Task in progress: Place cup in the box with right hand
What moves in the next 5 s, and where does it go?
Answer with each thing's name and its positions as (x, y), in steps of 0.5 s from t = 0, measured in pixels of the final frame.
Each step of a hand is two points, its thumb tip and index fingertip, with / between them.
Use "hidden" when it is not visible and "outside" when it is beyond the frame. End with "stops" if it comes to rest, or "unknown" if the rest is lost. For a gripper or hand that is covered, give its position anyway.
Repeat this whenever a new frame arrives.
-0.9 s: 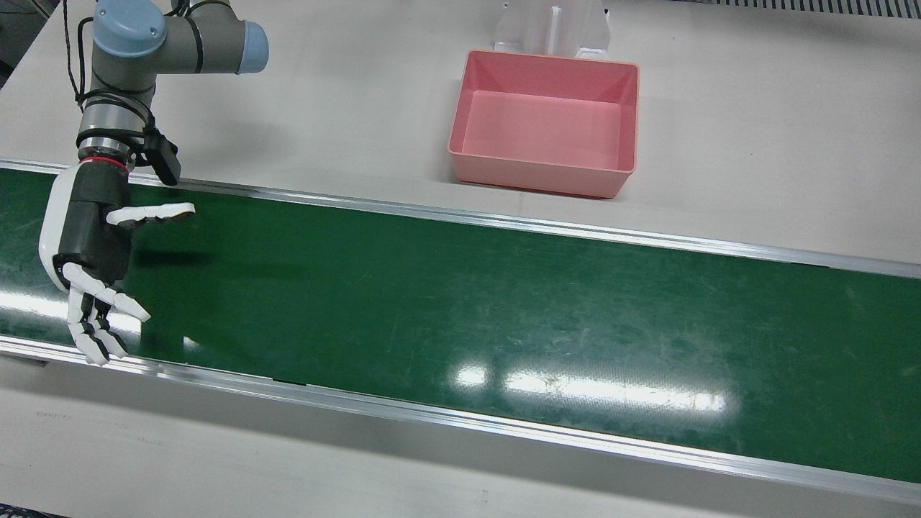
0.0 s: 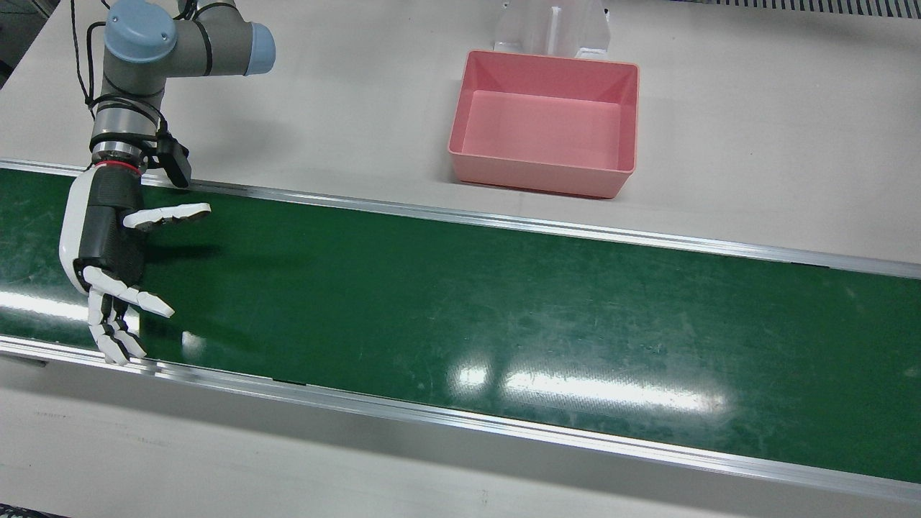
blue plastic cup: hidden hidden (843, 363) (782, 354) (687, 340) (594, 326) (500, 312) (414, 301) (328, 290) (252, 282) (198, 281)
robot hand: (210, 207)/(173, 314) (209, 215)/(173, 316) (209, 223)/(174, 319) (209, 223)/(174, 322) (210, 218)/(173, 327) (205, 219)/(167, 327) (199, 221)/(159, 327) (198, 227)/(158, 328) (198, 233)/(157, 329) (193, 238)/(150, 325) (177, 239)/(126, 311)

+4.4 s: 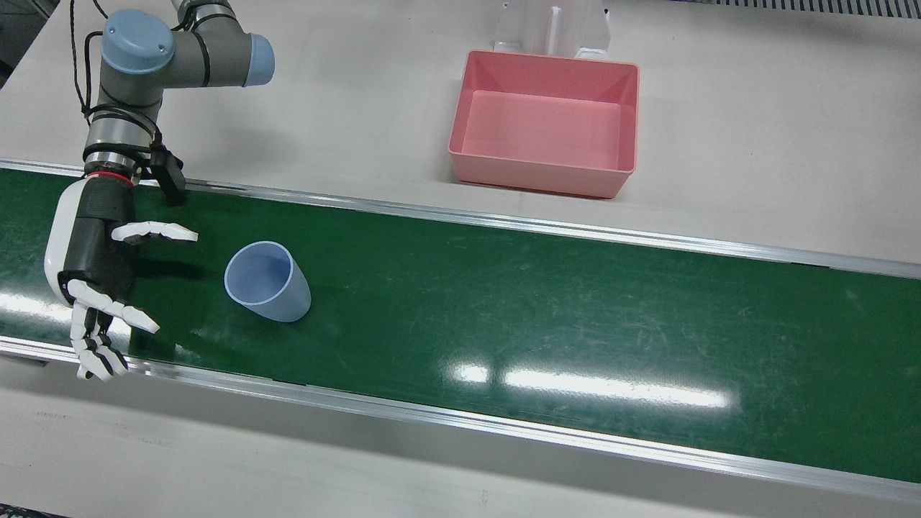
blue plastic cup: (268, 282) (214, 281) (161, 280) (122, 270) (156, 218) (195, 166) (335, 101) (461, 49) (518, 57) (542, 99) (538, 149)
robot hand: (197, 237)/(157, 329) (182, 239)/(133, 315) (167, 240)/(110, 301) (159, 233)/(97, 278) (191, 181)/(131, 216) (228, 128)/(172, 153) (354, 60)/(330, 84) (466, 6)/(471, 31) (511, 22)/(530, 50) (540, 25)/(560, 73) (526, 14)/(541, 88)

